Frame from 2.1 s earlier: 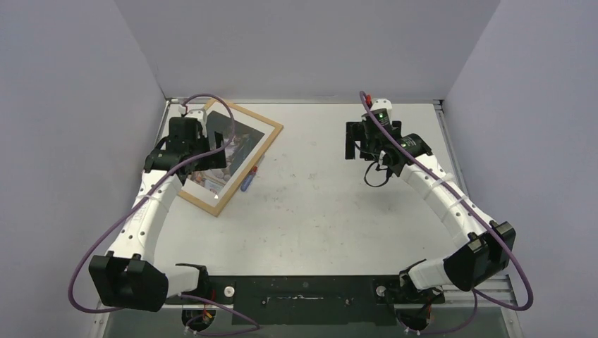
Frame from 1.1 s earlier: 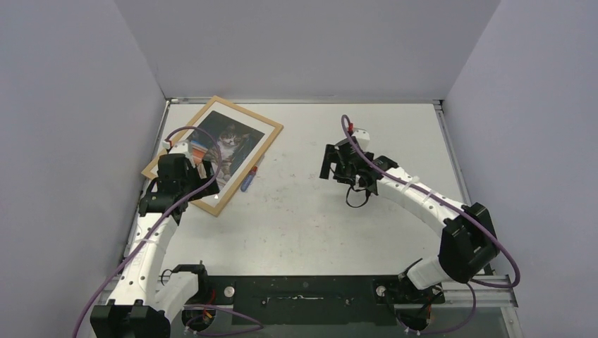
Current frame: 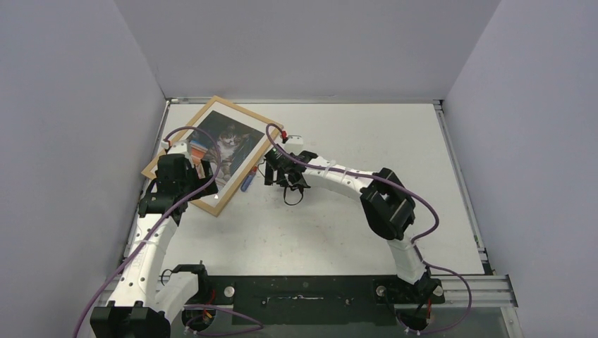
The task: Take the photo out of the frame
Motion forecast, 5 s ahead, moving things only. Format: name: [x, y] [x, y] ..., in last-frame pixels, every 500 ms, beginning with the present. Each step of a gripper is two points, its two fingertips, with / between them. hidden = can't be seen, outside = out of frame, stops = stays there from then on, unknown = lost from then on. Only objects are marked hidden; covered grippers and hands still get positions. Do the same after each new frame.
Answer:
blue and red screwdriver: [251, 176] [251, 176] [250, 175] [249, 175] [249, 176] [249, 176] [254, 177] hidden [286, 180] [338, 193] [376, 203]
robot's right gripper: [272, 181]/[300, 183] [254, 180]/[280, 181] [247, 179]/[272, 180] [244, 180]/[269, 180] [239, 183]/[264, 182] [239, 182]/[263, 181] [250, 182]/[267, 182] [259, 182]/[267, 182] [280, 183]/[286, 183] [343, 202]/[349, 202] [380, 211]/[387, 213]

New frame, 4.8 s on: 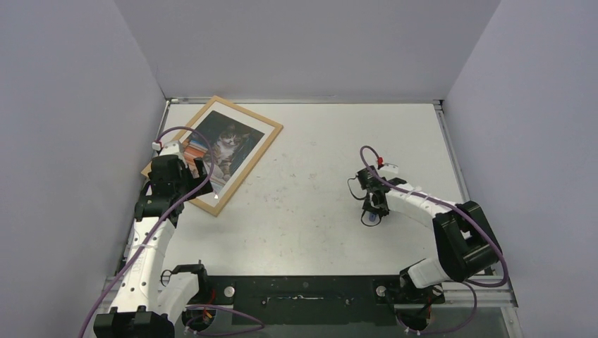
wooden picture frame with cat photo: [215, 152] [215, 152] [215, 152] [215, 152] [215, 152] [215, 152] [215, 152] [215, 152] [216, 153] [227, 157] [239, 162]
blue and red screwdriver: [375, 203] [379, 203] [384, 203] stops
robot's right gripper: [372, 209]/[378, 211] [385, 211]/[391, 213] [382, 210]/[395, 214] [375, 195]/[396, 201] [273, 183]/[296, 185] [242, 180]/[264, 182] [236, 180]/[257, 180] [237, 178]/[257, 179] [240, 177]/[259, 177] [256, 179]/[274, 181] [270, 183]/[288, 186]

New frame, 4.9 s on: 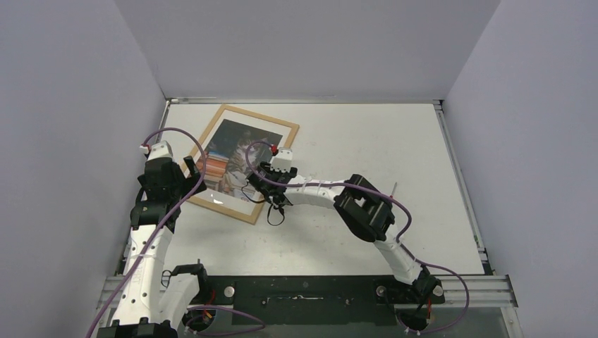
wooden picture frame with cat photo: [237, 162] [247, 167] [247, 168] [249, 168] [257, 170] [265, 173] [267, 174] [291, 180] [299, 181] stops
robot's left gripper: [168, 191]/[198, 179] [171, 190]/[201, 179] [173, 190]/[202, 179] [173, 190]/[202, 179] [173, 190]/[203, 179] [174, 190]/[203, 179] [175, 190]/[204, 180] [178, 190]/[206, 180] [185, 190]/[212, 181] stops
robot's right gripper: [268, 183]/[286, 186] [282, 188]/[300, 191] [276, 192]/[296, 193] [274, 193]/[294, 194] [286, 193]/[304, 194] [304, 196]/[323, 195] [301, 200]/[315, 199] [340, 199]/[348, 199] [310, 205]/[327, 201] [290, 234]/[305, 225] [287, 236]/[299, 228]

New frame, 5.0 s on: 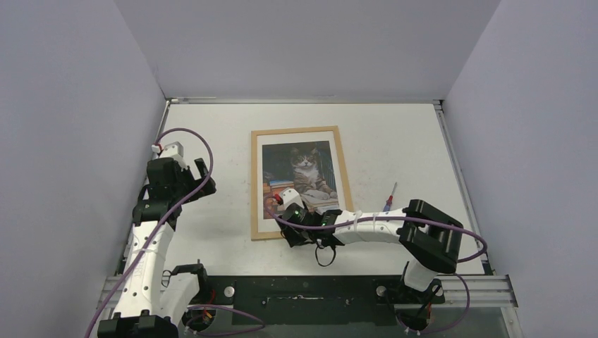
wooden picture frame with cat photo: [299, 181] [310, 188] [314, 190] stops
robot's left gripper: [185, 190]/[213, 181] [225, 198]/[248, 193] [249, 211]/[268, 206] [250, 187]/[270, 181] [221, 194]/[241, 182] [201, 198]/[220, 179] [204, 203]/[222, 184] [204, 203]/[221, 184] [203, 203]/[220, 183] [202, 202]/[220, 182] [206, 199]/[223, 180]
robot's right gripper: [288, 236]/[299, 228] [306, 243]/[315, 237] [318, 222]/[337, 217] [306, 226]/[328, 224] [263, 227]/[284, 225] [259, 235]/[275, 233] [259, 235]/[272, 234] [261, 234]/[274, 232] [262, 236]/[275, 234] stops

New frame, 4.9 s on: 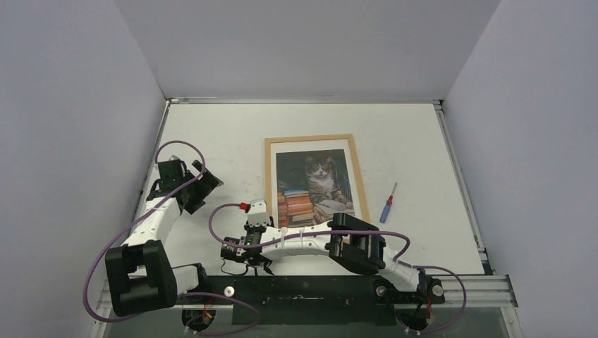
wooden picture frame with cat photo: [314, 190] [312, 192] [307, 193] stops
robot's left gripper: [204, 201]/[221, 182] [227, 192]/[239, 176] [243, 191]/[255, 178] [255, 191]/[261, 183] stops
robot's right gripper: [266, 235]/[273, 234] [266, 237]/[273, 236] [261, 240]/[268, 239] [258, 242]/[265, 241] [257, 242]/[264, 241] [250, 236]/[253, 235] [251, 239]/[262, 237] [256, 239]/[267, 237] stops

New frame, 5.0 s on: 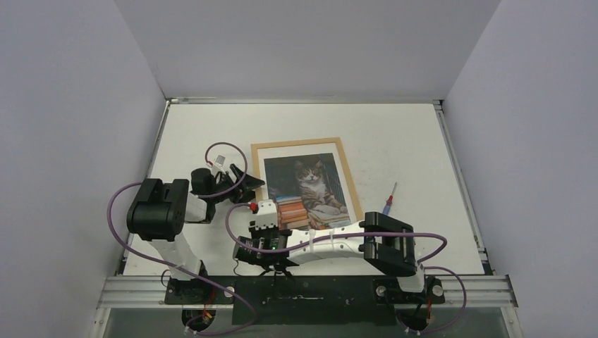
robot's right gripper: [260, 239]/[267, 237] [260, 239]/[266, 238] [260, 238]/[266, 237] [258, 234]/[260, 234] [281, 229]/[299, 225] [287, 272]/[304, 249] [286, 276]/[295, 255] [290, 254]/[296, 244] stops

